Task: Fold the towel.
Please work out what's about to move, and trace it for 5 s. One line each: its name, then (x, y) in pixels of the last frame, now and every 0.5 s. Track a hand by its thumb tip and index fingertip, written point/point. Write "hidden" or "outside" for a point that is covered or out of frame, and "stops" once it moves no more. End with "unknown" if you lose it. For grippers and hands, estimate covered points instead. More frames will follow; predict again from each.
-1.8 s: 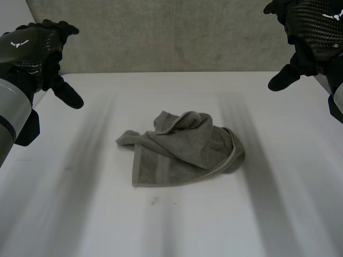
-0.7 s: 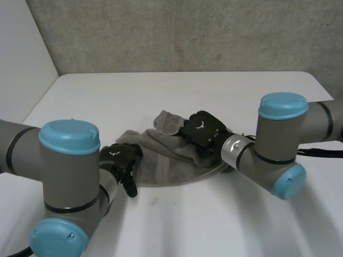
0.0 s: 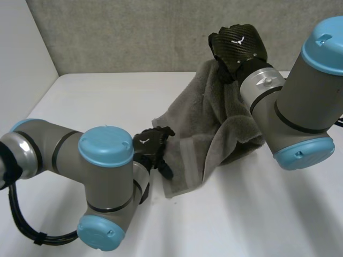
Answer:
gray towel: (208, 127) (206, 126) (204, 119) (195, 131) (176, 134) (173, 127) (184, 122) (195, 118) (192, 134) (181, 157) (178, 156)
left hand: (170, 176)/(173, 134) (202, 176)/(205, 137) (196, 164)/(198, 141) (153, 152)/(158, 141) (123, 120)/(130, 108) (119, 102)/(126, 89) (117, 106)/(123, 92) (114, 109)/(121, 95) (112, 128)/(117, 115) (109, 152)/(115, 142) (108, 155)/(114, 144)
right hand: (225, 80)/(215, 59) (217, 86)/(207, 63) (220, 78)/(211, 54) (228, 94)/(220, 72) (248, 136)/(237, 106) (258, 138)/(246, 107) (259, 111)/(250, 88) (260, 83)/(253, 68) (260, 115)/(250, 95) (258, 175)/(243, 147) (260, 170)/(249, 148)

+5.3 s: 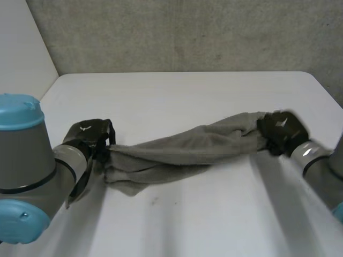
gray towel: (174, 154) (180, 168) (164, 102) (158, 73) (166, 101) (174, 128) (175, 133) (178, 123) (175, 144) (173, 125) (173, 93)
left hand: (107, 155)/(113, 145) (73, 171)/(82, 163) (83, 120)/(90, 109) (90, 103)/(97, 88) (92, 136)/(102, 117) (95, 170)/(107, 145) (92, 165)/(102, 150) (80, 133)/(85, 121) (46, 104)/(57, 90) (50, 99)/(61, 86) (65, 101)/(72, 88)
right hand: (271, 150)/(261, 130) (287, 163)/(266, 147) (274, 111)/(258, 90) (267, 91)/(255, 69) (269, 118)/(259, 99) (271, 145)/(263, 130) (274, 149)/(267, 136) (284, 127)/(277, 113) (309, 104)/(297, 87) (299, 102)/(288, 85) (280, 105)/(270, 88)

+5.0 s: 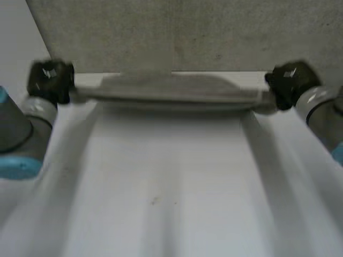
gray towel: (173, 93) (175, 114) (177, 134) (179, 151) (178, 151) (177, 152) (198, 155) (249, 163) (218, 159) (202, 162) (200, 163)
left hand: (65, 101)/(72, 88) (74, 109)/(81, 97) (83, 117)/(89, 106) (90, 125)/(96, 111) (90, 132)/(94, 100) (90, 140)/(92, 90) (90, 145)/(91, 95) (90, 147)/(92, 97) (92, 149)/(95, 99) (107, 154)/(113, 104) (149, 161)/(161, 114)
right hand: (280, 105)/(270, 88) (278, 118)/(267, 101) (276, 130)/(264, 114) (275, 143)/(263, 126) (278, 159)/(268, 134) (281, 176)/(273, 141) (281, 178)/(274, 150) outside (225, 121)/(208, 96) (193, 173)/(170, 139) (260, 189)/(247, 163)

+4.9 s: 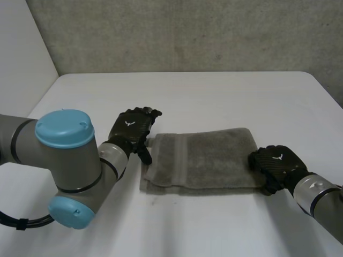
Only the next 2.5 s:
gray towel: (202, 162) (193, 164) (185, 166) (181, 167) stops
left hand: (148, 162)/(160, 114) (154, 160)/(164, 112) (159, 158)/(167, 109) (156, 182)/(162, 138) (128, 120)/(133, 59) (87, 99)/(86, 19)
right hand: (265, 192)/(251, 167) (243, 181)/(228, 148) (221, 169)/(206, 129) (200, 183)/(185, 143) (239, 100)/(232, 43) (274, 82)/(273, 11)

